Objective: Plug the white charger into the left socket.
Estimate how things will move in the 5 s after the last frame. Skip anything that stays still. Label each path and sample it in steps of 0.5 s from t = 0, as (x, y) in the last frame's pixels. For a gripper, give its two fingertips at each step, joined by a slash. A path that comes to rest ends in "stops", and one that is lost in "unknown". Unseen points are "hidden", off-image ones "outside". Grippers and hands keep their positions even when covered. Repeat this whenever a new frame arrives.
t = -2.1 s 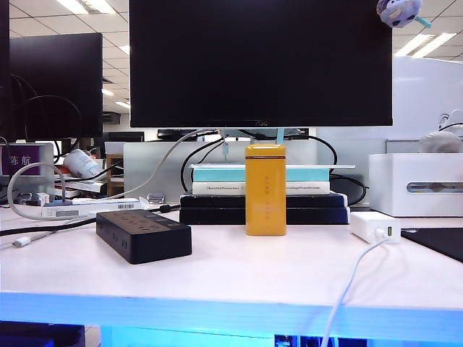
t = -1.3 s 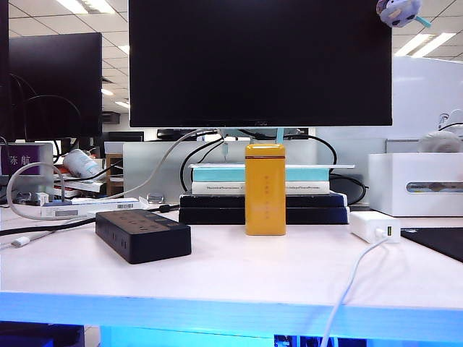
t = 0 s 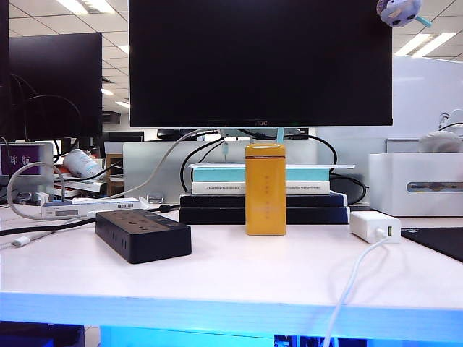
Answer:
white charger: (375, 227) (375, 227) (375, 227) (375, 227) (375, 227) (375, 224) (379, 188) (351, 65) hidden (277, 1) (278, 1)
right gripper: outside (361, 48)/(405, 38) (348, 106)/(392, 119) (354, 194)/(407, 204) (345, 217)/(399, 221) (346, 232)/(400, 231) (355, 195)/(393, 188) (337, 54)/(367, 74) outside outside outside

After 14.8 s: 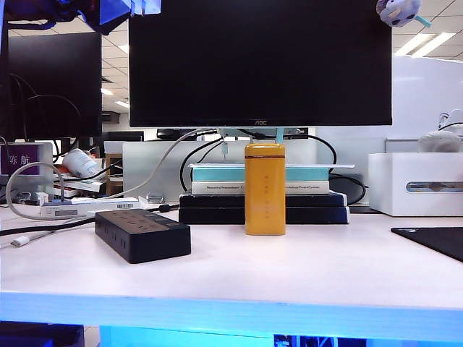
white charger: (143, 4) (142, 3) (142, 3) (141, 3) (140, 3) (141, 1) (145, 2) (138, 0) (145, 11) (137, 65) (134, 121)
right gripper: outside outside outside outside outside outside outside outside outside (117, 44)/(148, 57) (115, 110)/(146, 115)
left gripper: (150, 3)/(127, 0) (150, 2)/(127, 0) (150, 2)/(127, 0) (149, 1)/(126, 0) (148, 1)/(125, 0) (149, 1)/(126, 0) (157, 8)/(131, 0) (128, 19)/(103, 0) (105, 25)/(80, 0) (97, 26)/(73, 0) (97, 27)/(72, 0)

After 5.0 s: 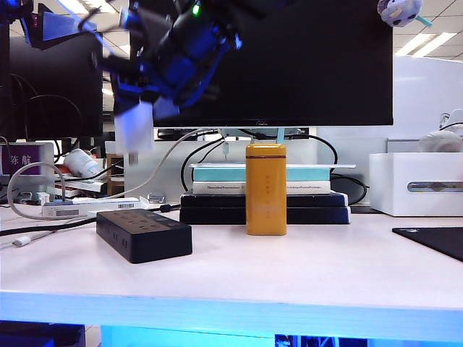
white charger: (134, 126) (144, 170) (144, 178) (145, 182) (145, 183) (150, 184) (148, 189) (147, 192) (142, 192) stops
right gripper: (115, 116)/(145, 120) (125, 158)/(156, 160) (125, 167)/(156, 168) (125, 171)/(156, 173) (126, 171)/(157, 173) (131, 172)/(162, 173) (129, 178)/(161, 178) (128, 181)/(159, 181) (131, 207)/(180, 203) (137, 177)/(188, 173) (141, 135)/(154, 134)

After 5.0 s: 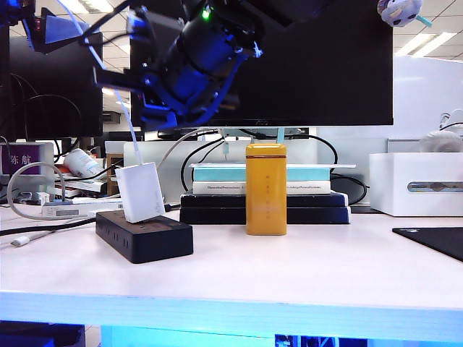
right gripper: (142, 132)/(150, 131) (143, 153)/(152, 152) (144, 159)/(153, 157) (146, 163)/(154, 161) (147, 165)/(156, 163) (143, 164)/(151, 163) (151, 167)/(160, 166) (146, 168)/(167, 169) (160, 161)/(169, 158) (180, 89)/(189, 87) (200, 31)/(208, 28)
left gripper: (100, 29)/(75, 0) (108, 28)/(83, 0) (109, 27)/(83, 0) (109, 27)/(84, 0) (109, 27)/(84, 0) (109, 27)/(84, 0) (109, 29)/(84, 0) (110, 27)/(84, 0) (111, 25)/(85, 0) (111, 20)/(85, 0) (109, 13)/(84, 0)

